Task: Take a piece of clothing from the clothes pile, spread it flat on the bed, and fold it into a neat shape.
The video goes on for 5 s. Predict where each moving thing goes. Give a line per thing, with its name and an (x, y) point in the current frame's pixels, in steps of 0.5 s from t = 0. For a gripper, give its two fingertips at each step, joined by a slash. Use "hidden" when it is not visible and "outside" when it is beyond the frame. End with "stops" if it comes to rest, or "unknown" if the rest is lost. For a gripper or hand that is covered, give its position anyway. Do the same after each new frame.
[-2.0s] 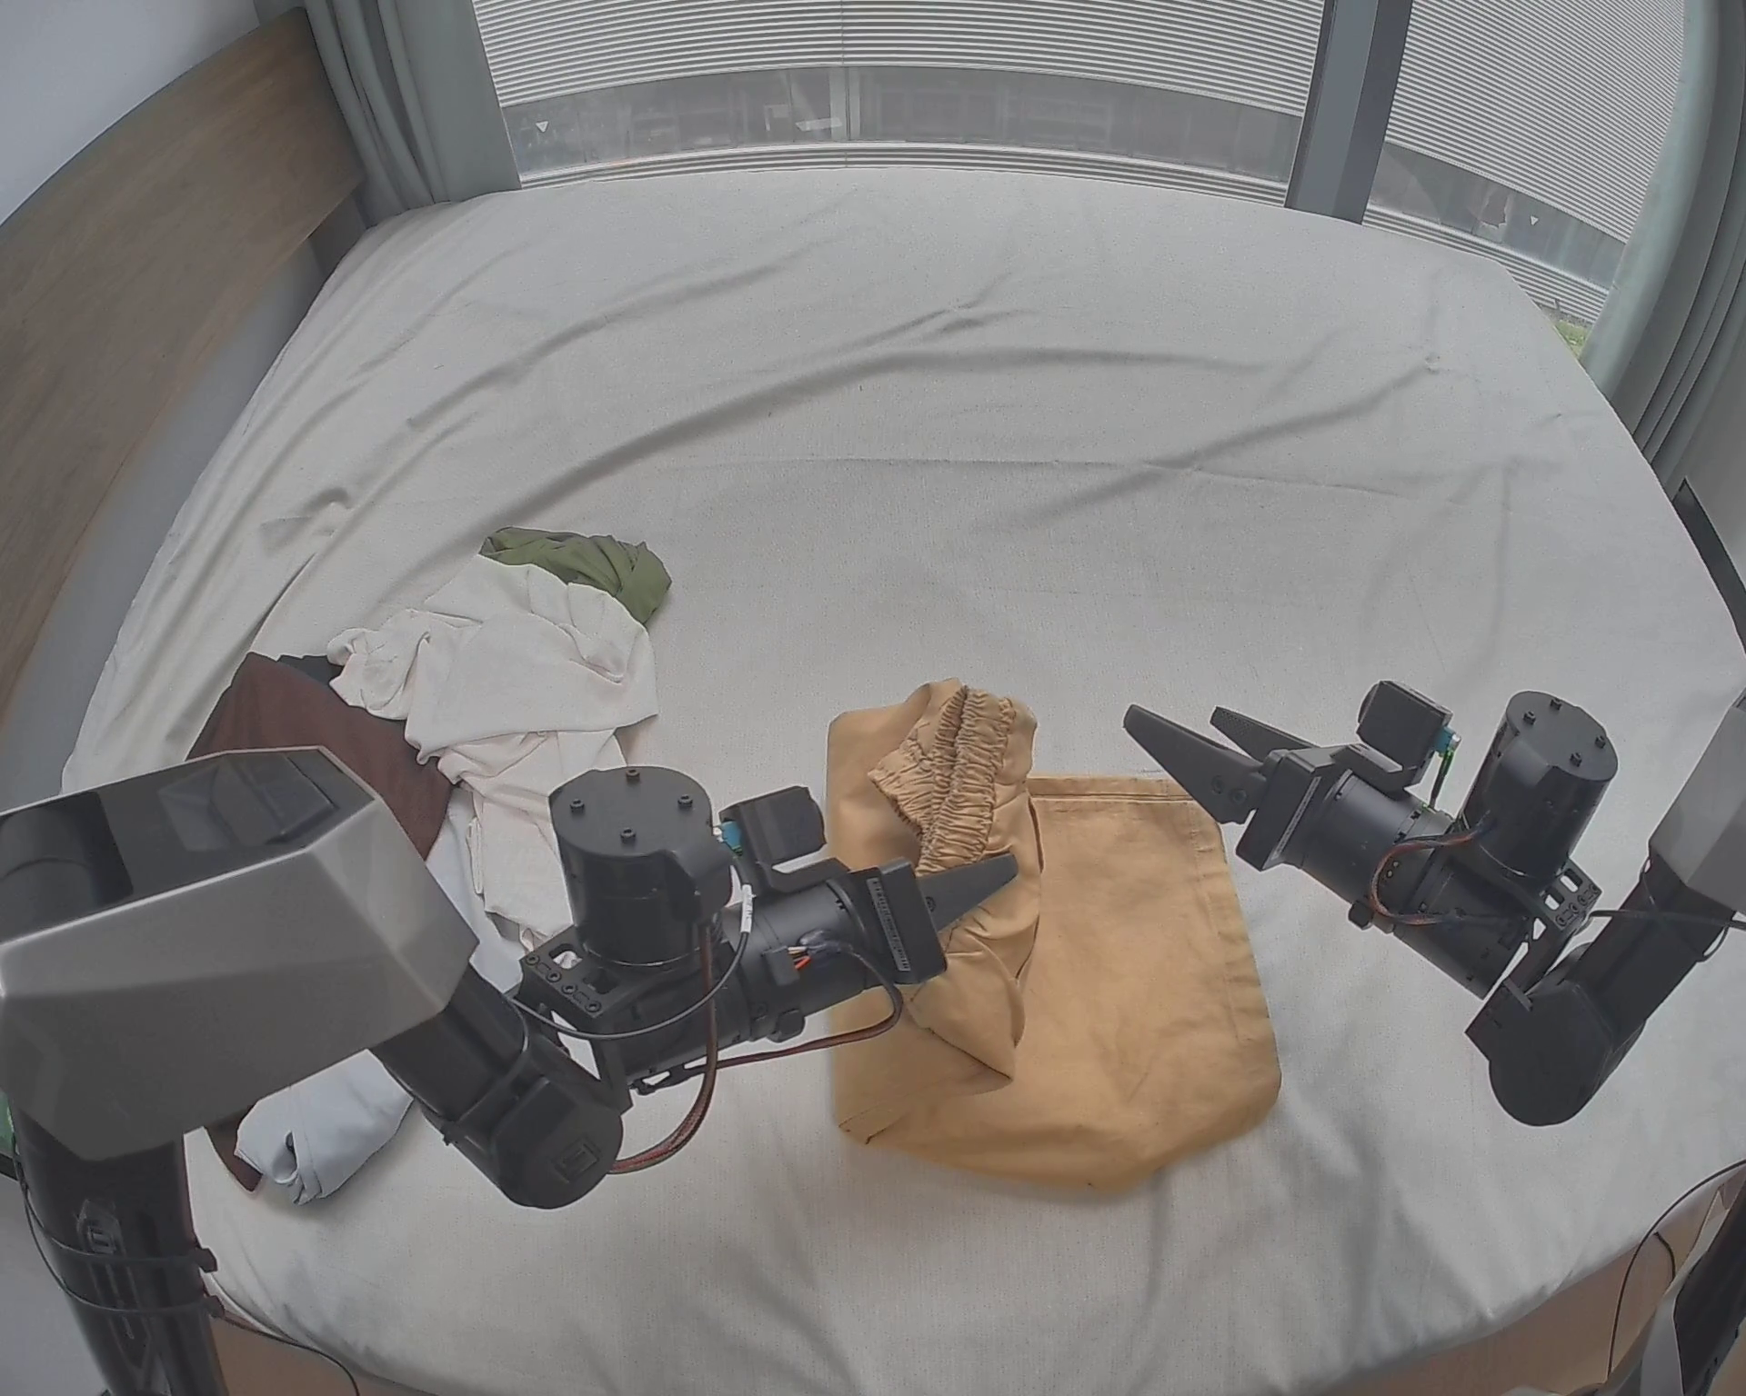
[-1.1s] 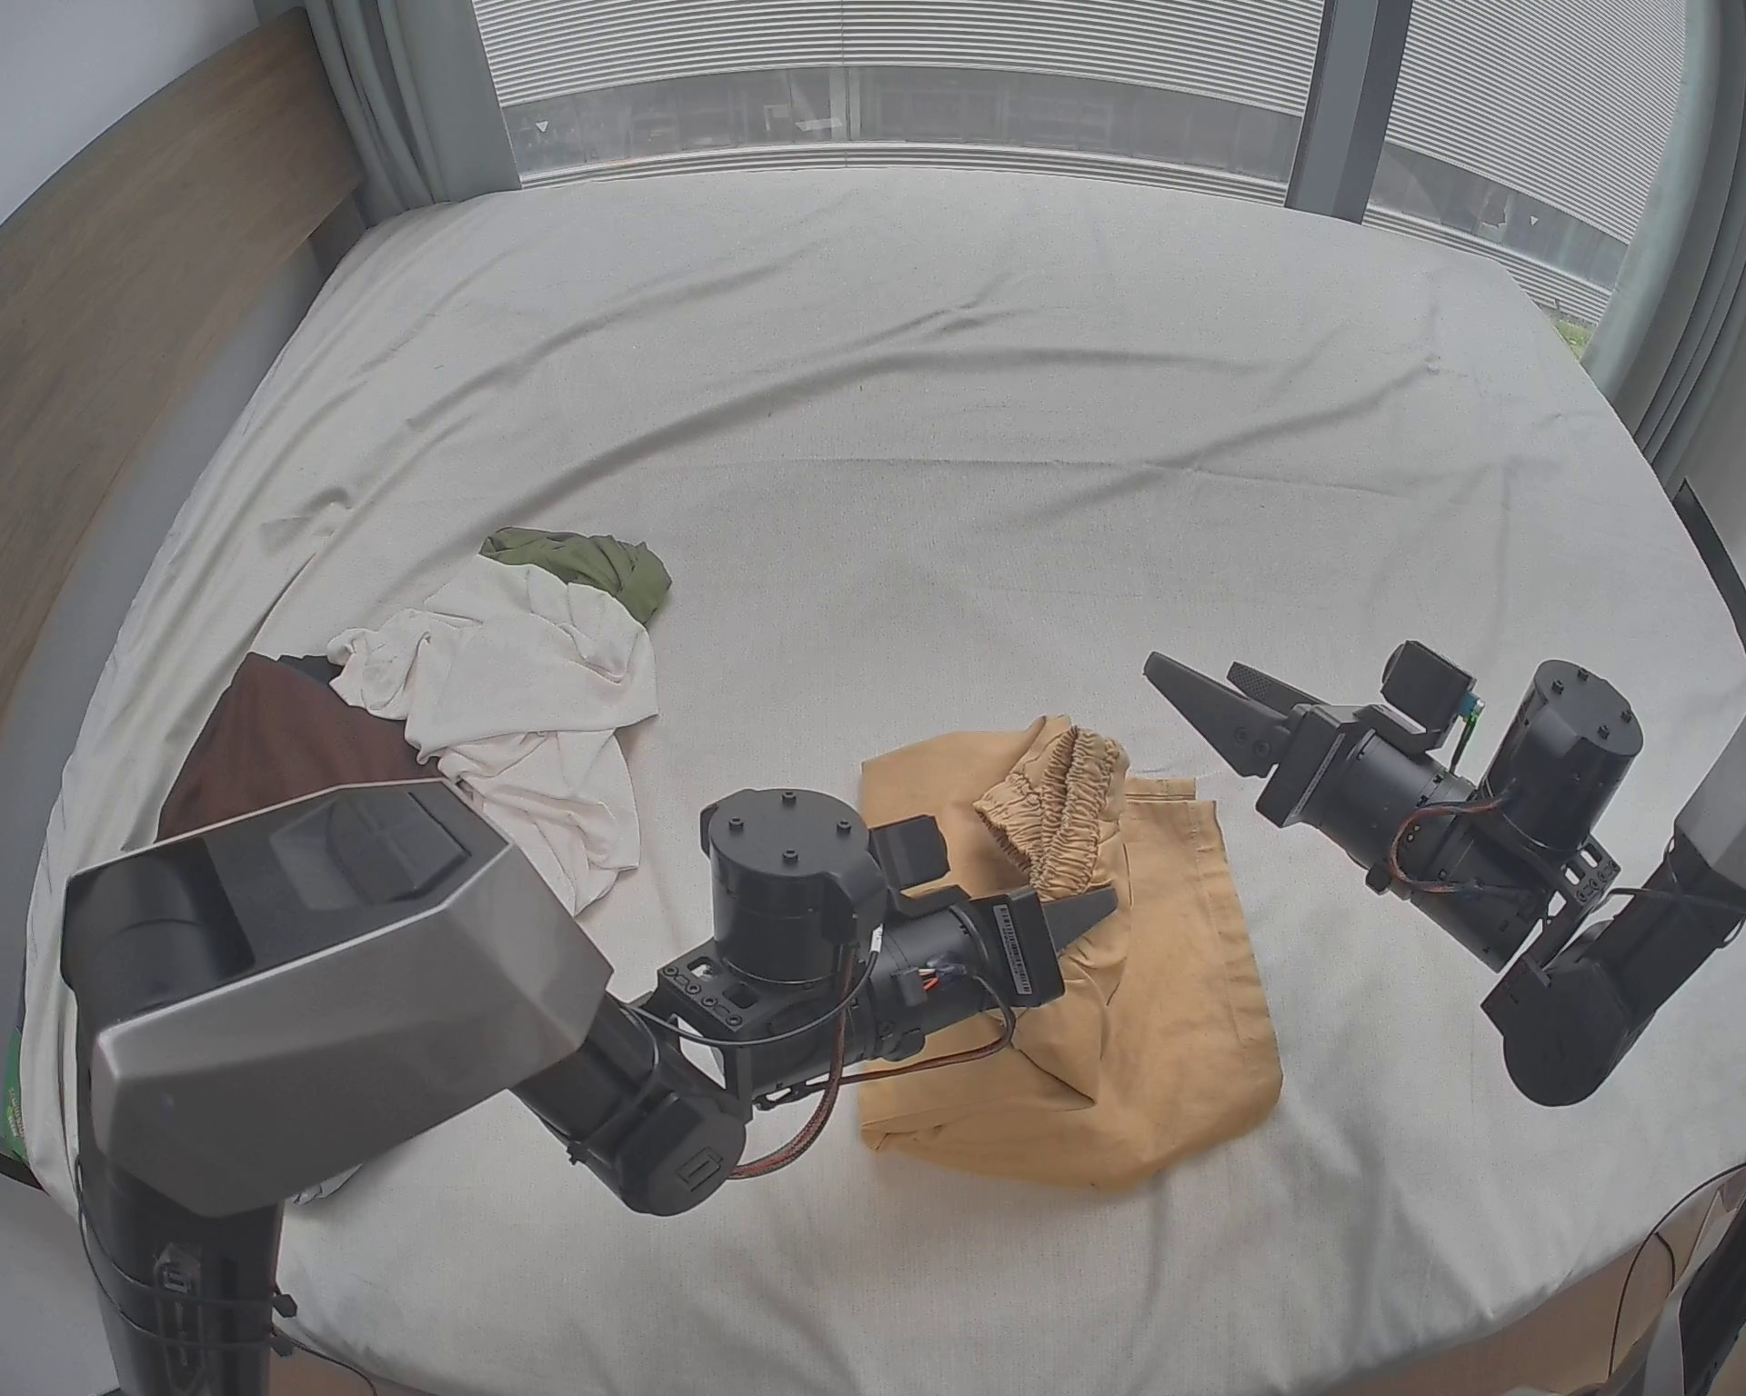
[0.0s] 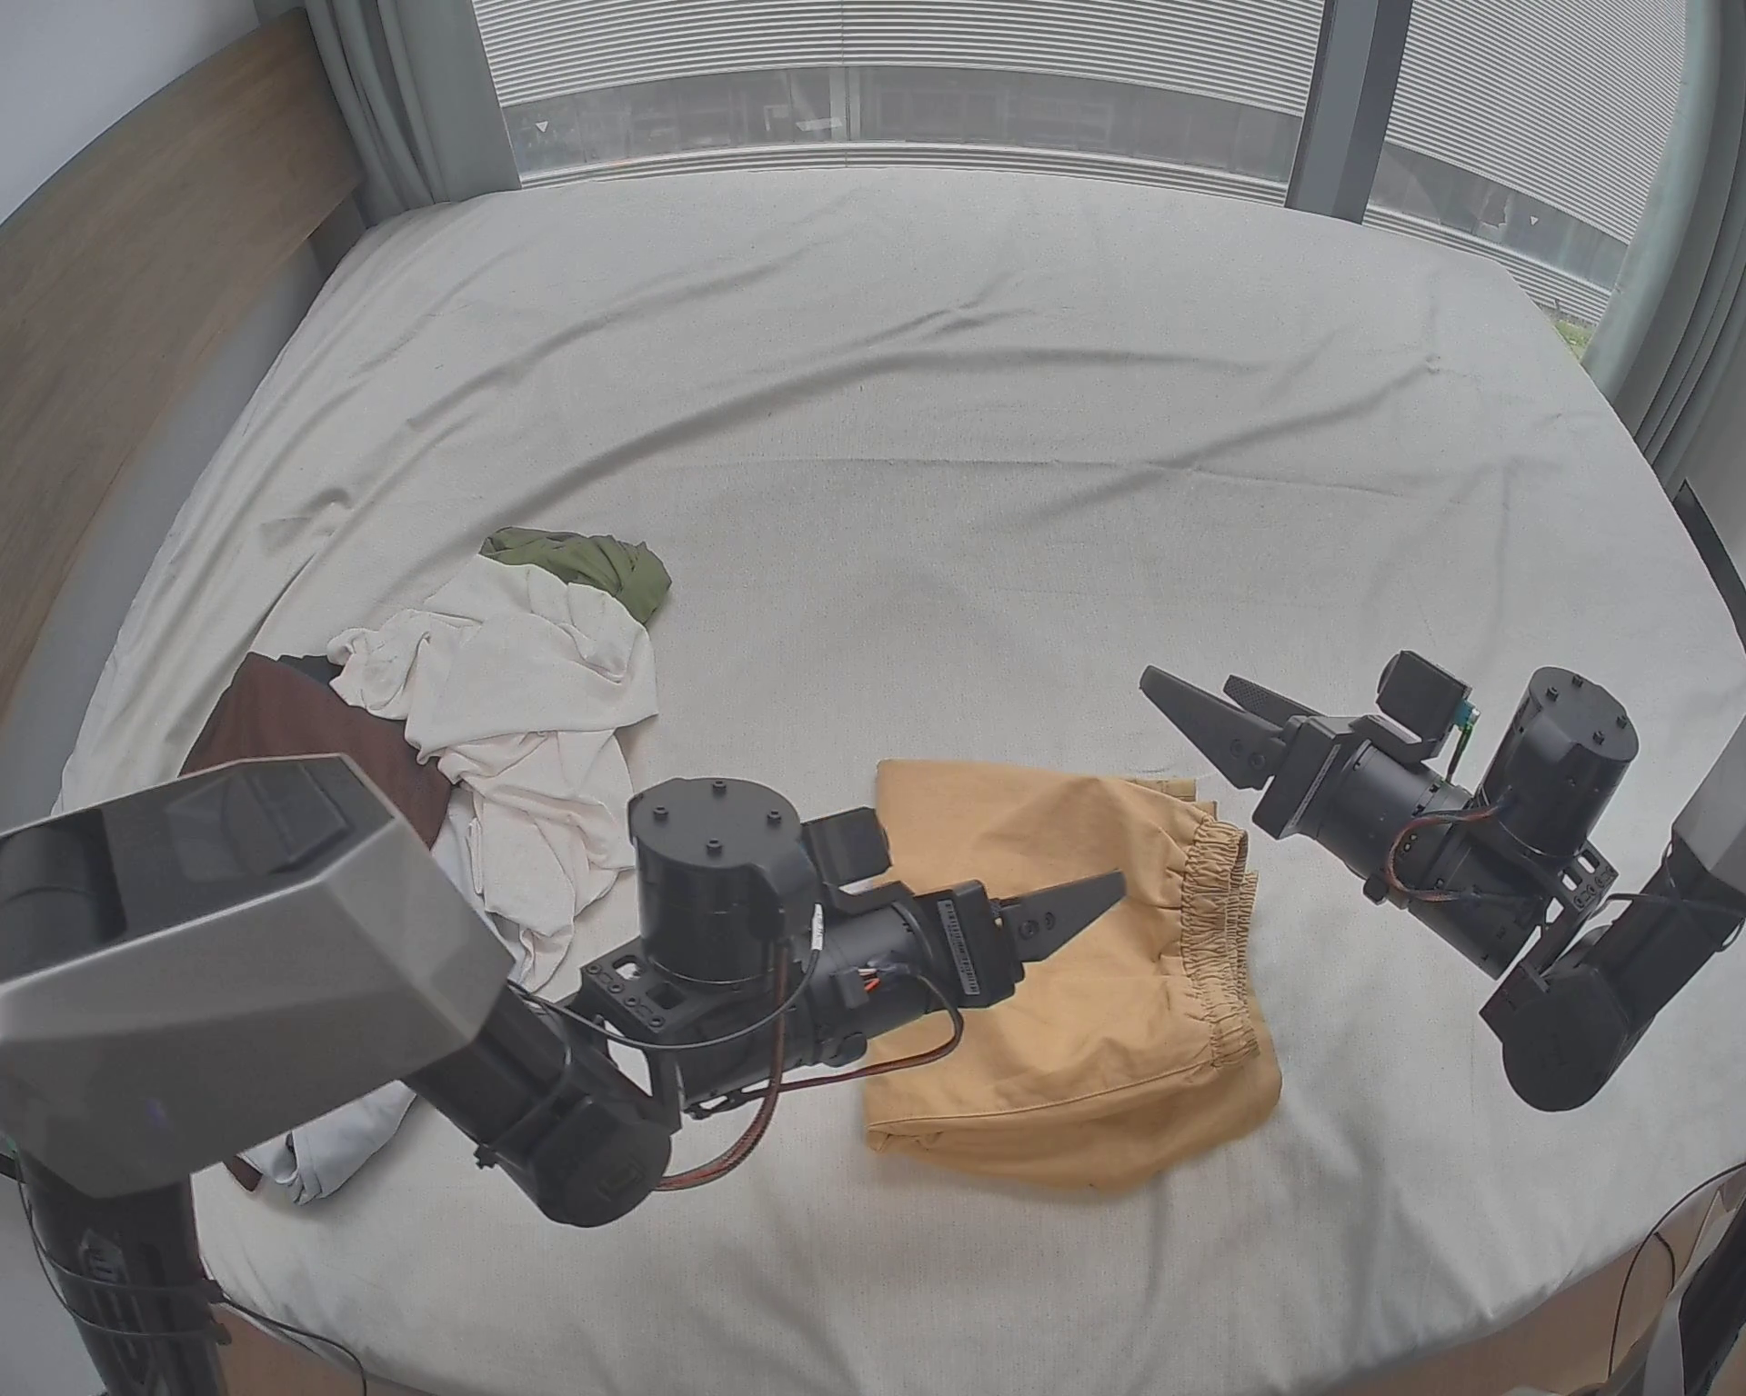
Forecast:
robot's left gripper: (990, 900)/(1109, 878) (817, 844)/(934, 823) (667, 864)/(775, 860) (636, 886)/(743, 891) (633, 888)/(740, 892) (638, 897)/(746, 902) (646, 891)/(753, 898) (650, 903)/(756, 911) (637, 889)/(750, 922) (636, 894)/(751, 944) (637, 902)/(751, 950)
robot's right gripper: (1153, 668)/(1234, 676) (1139, 698)/(1222, 702) (1161, 920)/(1253, 912) (1203, 1012)/(1297, 1004) (1177, 1044)/(1273, 1036) (1218, 1049)/(1224, 1048) (1244, 1059)/(1250, 1058) (1256, 1052)/(1265, 1051) (1212, 1034)/(1311, 1026) (1183, 1045)/(1270, 1053) (1141, 1060)/(1220, 1078)

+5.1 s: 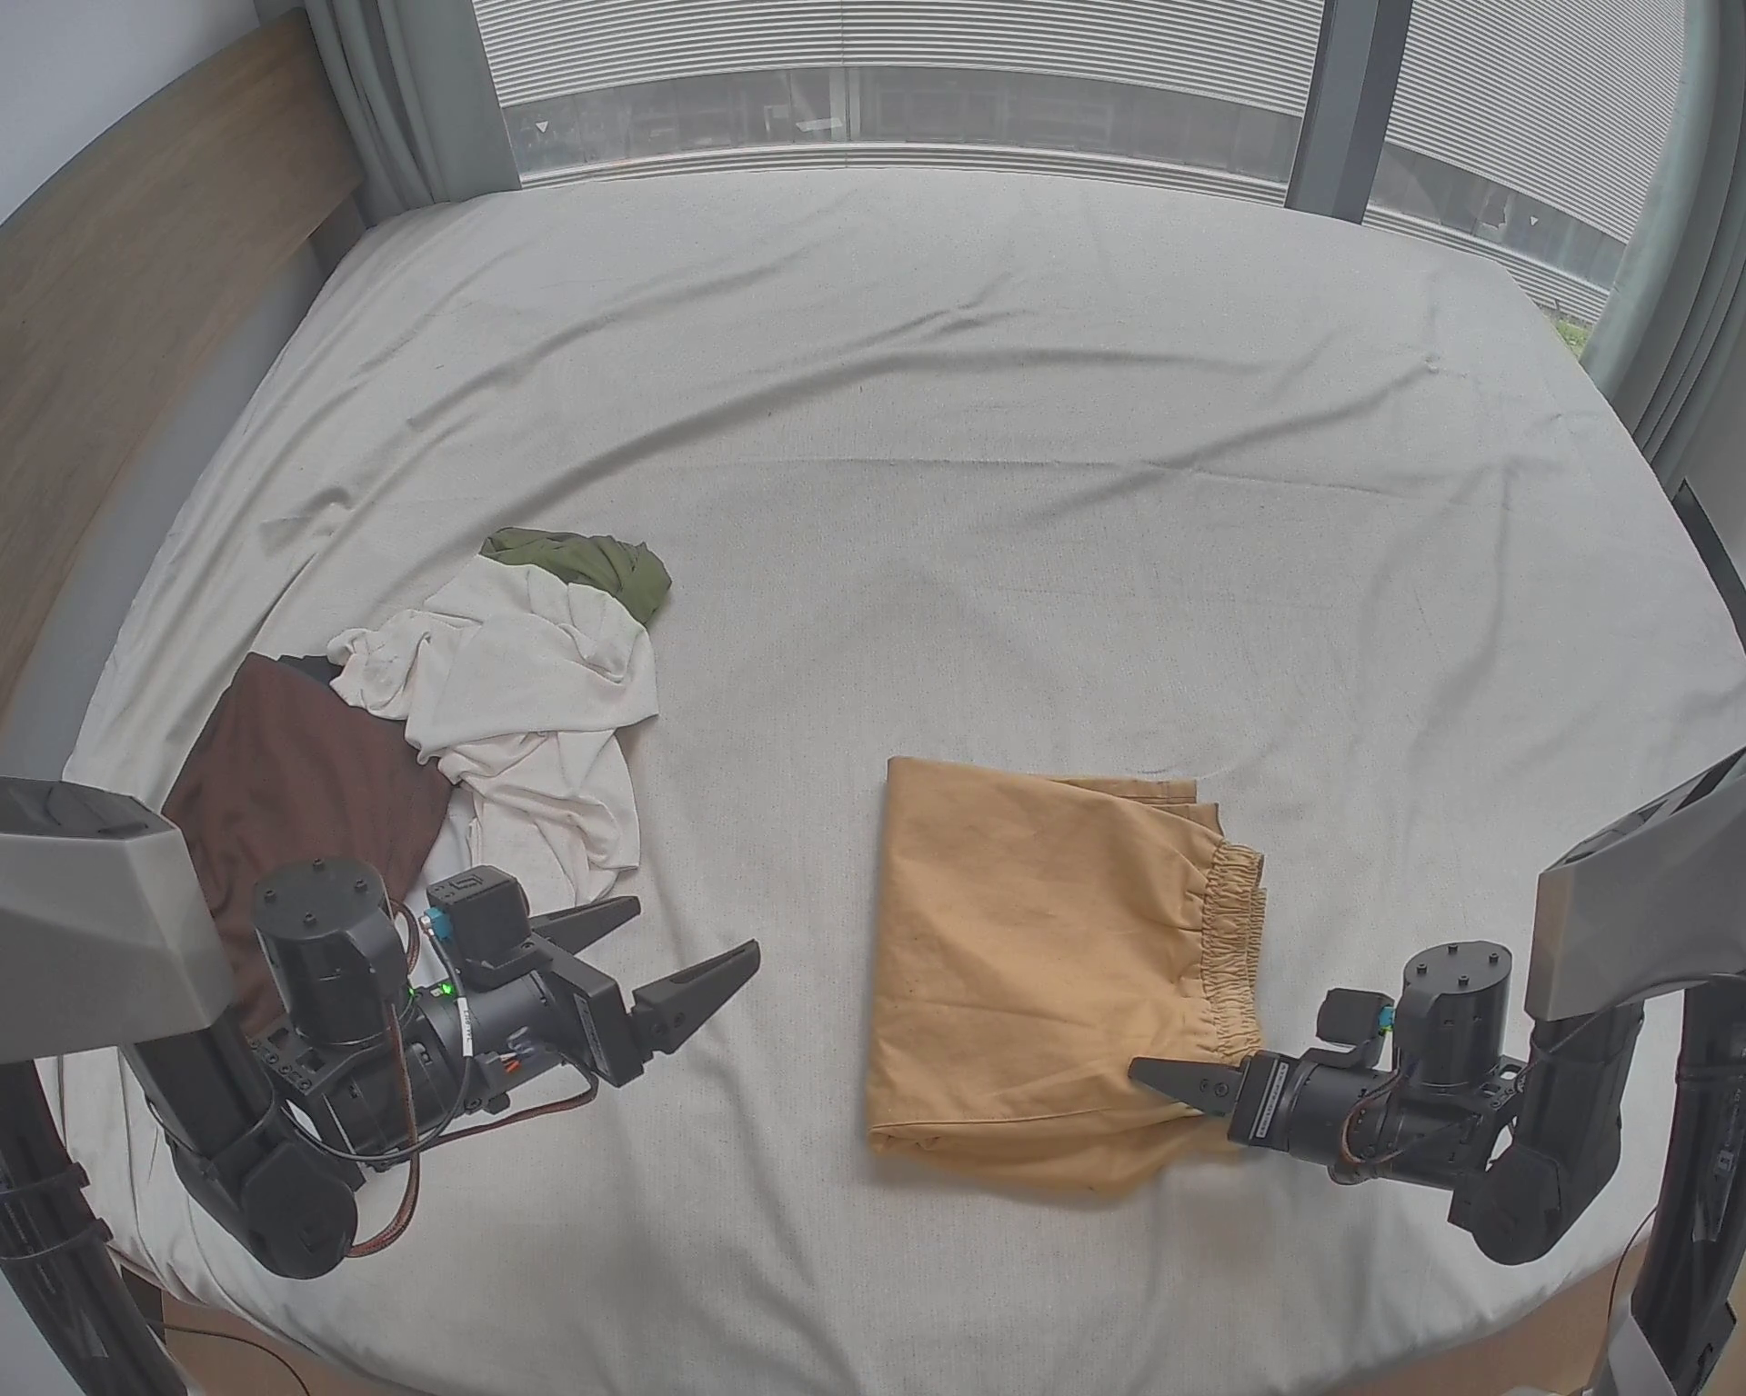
tan shorts: (1064, 976) (1057, 974) (1045, 973) (1037, 927) (1012, 892) (990, 832) (971, 750) (941, 679) (927, 630) (903, 562) (914, 619)
robot's left gripper: (637, 902)/(751, 951) (629, 897)/(743, 944) (606, 875)/(718, 919) (597, 874)/(709, 918) (598, 879)/(710, 923) (597, 881)/(709, 925) (594, 884)/(707, 929) (593, 890)/(705, 935) (594, 895)/(706, 940) (594, 902)/(706, 947) (597, 911)/(708, 956)
robot's right gripper: (1134, 1062)/(1212, 1080) (1122, 1037)/(1180, 1051) (1117, 1031)/(1132, 1033) (1088, 922)/(1102, 923) (1061, 840)/(1075, 843) (1047, 755)/(1062, 761) (1022, 654)/(1038, 663) (985, 588)/(1002, 598) (969, 538)/(985, 548) (947, 464)/(962, 475) (946, 557)/(961, 564)

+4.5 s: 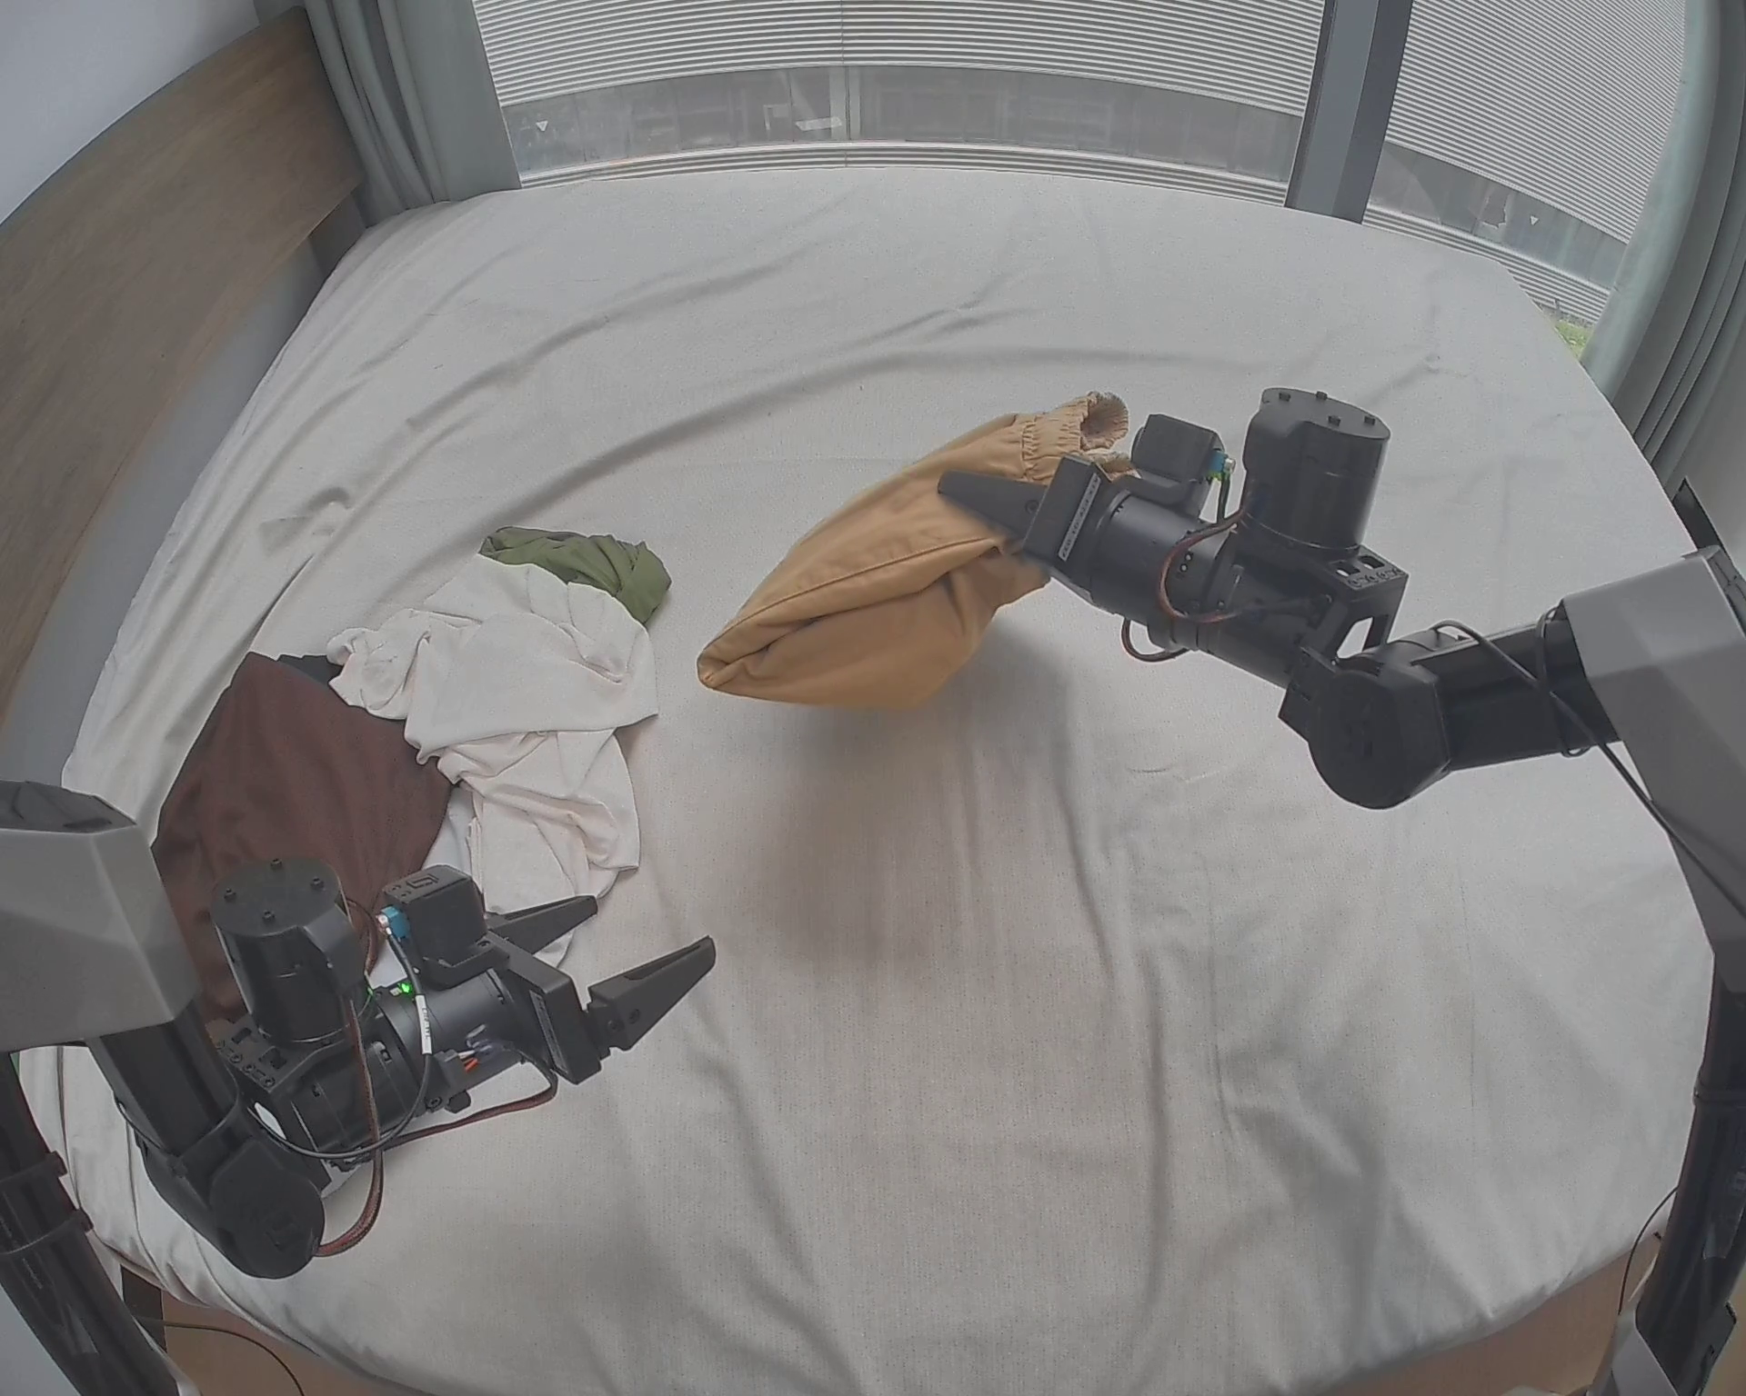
tan shorts: (903, 562) (914, 619) (924, 668) (935, 679) stops
robot's left gripper: (594, 902)/(706, 947) (597, 911)/(708, 956) (597, 912)/(709, 957) (599, 908)/(710, 953) (594, 898)/(706, 943) (551, 873)/(662, 931) (460, 878)/(564, 954) (317, 847)/(429, 891) (153, 910)/(241, 952) (83, 1096)/(181, 1171) (79, 1153)/(199, 1226)
robot's right gripper: (947, 464)/(962, 475) (946, 557)/(961, 564) (988, 695)/(1002, 700) (977, 711)/(1044, 729) (1038, 768)/(1125, 775) (1148, 718)/(1231, 716) (1310, 716)/(1364, 702) (1645, 767)/(1646, 736) (1709, 1109)/(1727, 1012) (1659, 1155)/(1723, 1090) (1650, 1160)/(1739, 1099)

